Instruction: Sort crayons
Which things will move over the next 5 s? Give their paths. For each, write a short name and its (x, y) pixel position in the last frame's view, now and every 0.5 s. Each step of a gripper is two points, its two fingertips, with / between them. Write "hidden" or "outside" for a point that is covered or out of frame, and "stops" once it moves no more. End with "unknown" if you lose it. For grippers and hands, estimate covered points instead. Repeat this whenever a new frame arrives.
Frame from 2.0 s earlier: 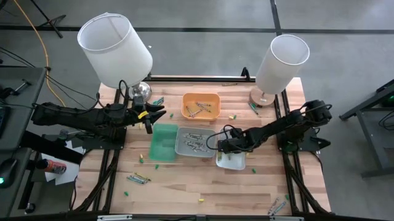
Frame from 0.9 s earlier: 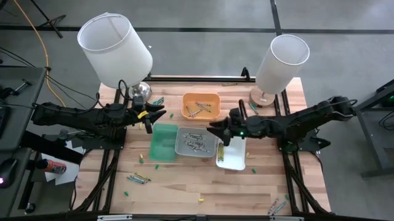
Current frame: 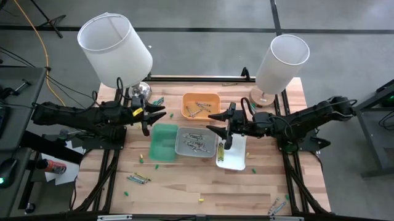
yellow crayon: (142, 177) (142, 177) (142, 177) (143, 176) (144, 175) (145, 168) (147, 156) (171, 125) (196, 118) stops
robot's left gripper: (165, 108)/(166, 113) (152, 155)/(150, 161) (141, 171)/(139, 177) (142, 172)/(140, 178) (141, 170)/(139, 175) (140, 170)/(140, 170) (141, 178)/(141, 178) (171, 118)/(171, 118) (196, 120)/(196, 120) stops
robot's right gripper: (207, 126)/(208, 117) (207, 127)/(208, 118) (207, 128)/(208, 120) (207, 129)/(209, 121) (207, 129)/(209, 121) (207, 129)/(209, 121) (207, 129)/(209, 121) (207, 121)/(208, 113) (207, 119)/(207, 112) (194, 115)/(196, 108) (193, 115)/(194, 110)

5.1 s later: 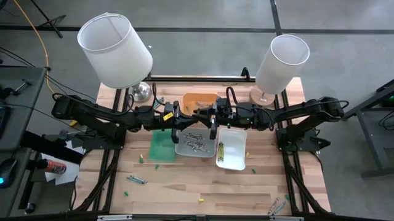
yellow crayon: (197, 117) (197, 117) (212, 109) (220, 107) hidden hidden (231, 153) (229, 153) (225, 152) stops
robot's left gripper: (198, 120)/(198, 120) (198, 119)/(198, 120) (182, 111)/(183, 118) (169, 104)/(171, 110) (170, 105)/(172, 111) (170, 105)/(172, 111) (170, 104)/(172, 109) (170, 104)/(172, 109) (170, 104)/(172, 109) (170, 104)/(172, 110) (172, 107)/(172, 113)
robot's right gripper: (193, 115)/(194, 111) (194, 113)/(194, 113) (208, 107)/(208, 107) (216, 105)/(216, 105) (225, 116)/(225, 116) (229, 138)/(229, 138) (229, 151)/(229, 151) (229, 150)/(229, 150) (230, 148)/(233, 148) (223, 146)/(228, 145) (213, 114)/(215, 108)

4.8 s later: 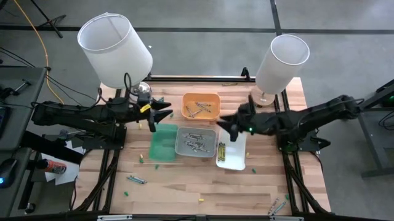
robot's left gripper: (171, 105)/(173, 110) (172, 108)/(171, 114) (172, 107)/(171, 114) (172, 107)/(171, 114) (172, 107)/(171, 114) (172, 99)/(173, 104) (162, 108)/(167, 111) (157, 107)/(162, 110) (157, 106)/(162, 109) (157, 108)/(162, 111) (160, 112)/(160, 112)
robot's right gripper: (217, 123)/(220, 119) (208, 116)/(210, 107) (208, 116)/(210, 108) (210, 107)/(215, 102) (211, 114)/(214, 109) (211, 116)/(215, 110) (213, 107)/(218, 102) (215, 97)/(221, 95) stops

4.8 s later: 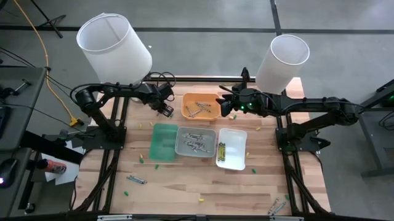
yellow crayon: (158, 106) (163, 99) (169, 92) (187, 96) (194, 100) (198, 102) (200, 104) (201, 103) (209, 98) (222, 104) (226, 127)
robot's left gripper: (159, 110)/(161, 112) (160, 112)/(160, 112) (169, 97)/(169, 97) (186, 93)/(186, 93) (201, 103)/(201, 103) (201, 104)/(201, 104) (201, 104)/(201, 104) (201, 104)/(201, 104) (191, 97)/(192, 102) (172, 87)/(174, 93) (173, 87)/(175, 93)
robot's right gripper: (217, 99)/(222, 96) (217, 100)/(222, 97) (217, 101)/(222, 97) (209, 105)/(211, 100) (205, 100)/(206, 94) (200, 102)/(200, 96) (197, 102)/(198, 99) (198, 100)/(198, 99) (206, 94)/(206, 94) (219, 100)/(219, 100) (226, 132)/(226, 132)

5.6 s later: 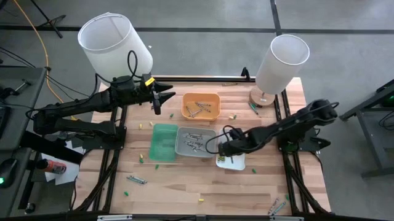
robot's right gripper: (230, 150)/(230, 150) (228, 150)/(229, 150) (229, 151)/(230, 151) (227, 151)/(234, 149) (229, 120)/(234, 116) (208, 108)/(210, 99) (209, 108)/(210, 99) (209, 107)/(211, 99) (208, 88)/(214, 87) (220, 86)/(225, 87) (229, 81)/(229, 81)

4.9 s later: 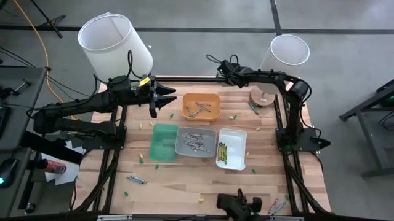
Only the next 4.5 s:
robot's right gripper: (229, 81)/(230, 81) (226, 83)/(226, 83) (224, 84)/(224, 84) (227, 91)/(227, 91) (236, 95)/(236, 95) (239, 97)/(242, 98) (240, 97)/(244, 100) (244, 101)/(244, 101) (241, 100)/(241, 101) (223, 89)/(223, 89)

